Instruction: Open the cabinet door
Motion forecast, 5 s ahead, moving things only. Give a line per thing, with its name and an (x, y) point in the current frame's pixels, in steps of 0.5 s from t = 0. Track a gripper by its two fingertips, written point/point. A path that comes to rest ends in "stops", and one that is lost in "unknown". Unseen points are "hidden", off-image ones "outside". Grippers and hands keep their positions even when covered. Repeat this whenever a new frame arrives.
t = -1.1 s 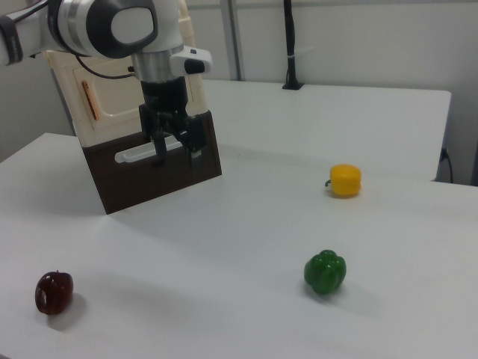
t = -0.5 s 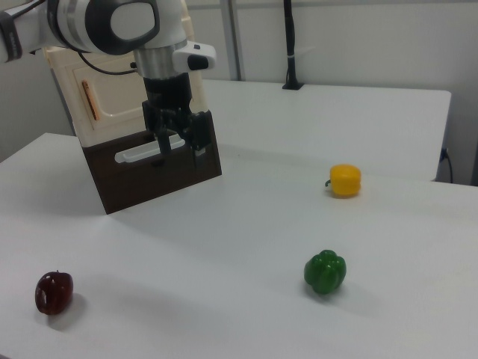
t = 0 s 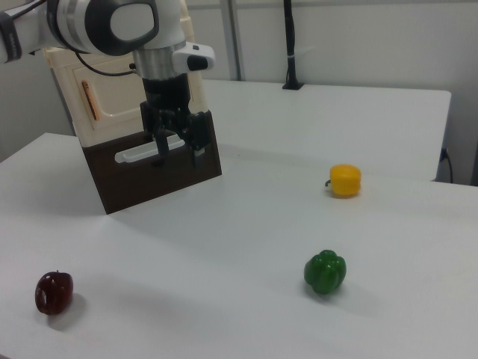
cream cabinet door with orange handle: (136, 85) (136, 85) (136, 85) (136, 85) (136, 85) (136, 85) (136, 85) (136, 85) (136, 85) (142, 88) (151, 91)
gripper: (197, 165)/(166, 154) (193, 165)/(162, 153) (193, 159)/(157, 148) (181, 141)/(139, 140) (157, 119)/(117, 123) (130, 112)/(93, 119) (108, 112)/(89, 117) (103, 110)/(85, 114) (97, 110)/(91, 111) (96, 110)/(91, 111) (103, 117)/(98, 119)

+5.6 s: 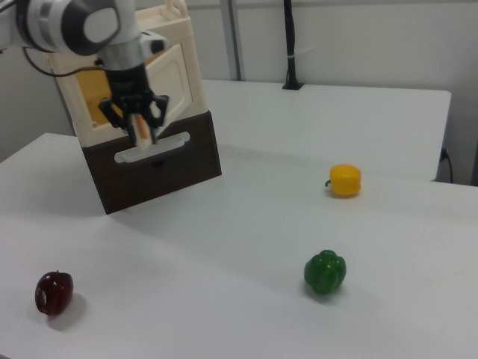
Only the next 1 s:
cream cabinet door with orange handle: (160, 95) (178, 93) (196, 92)
gripper: (155, 142)/(136, 143) (193, 151)/(156, 143) (203, 158)/(174, 147)

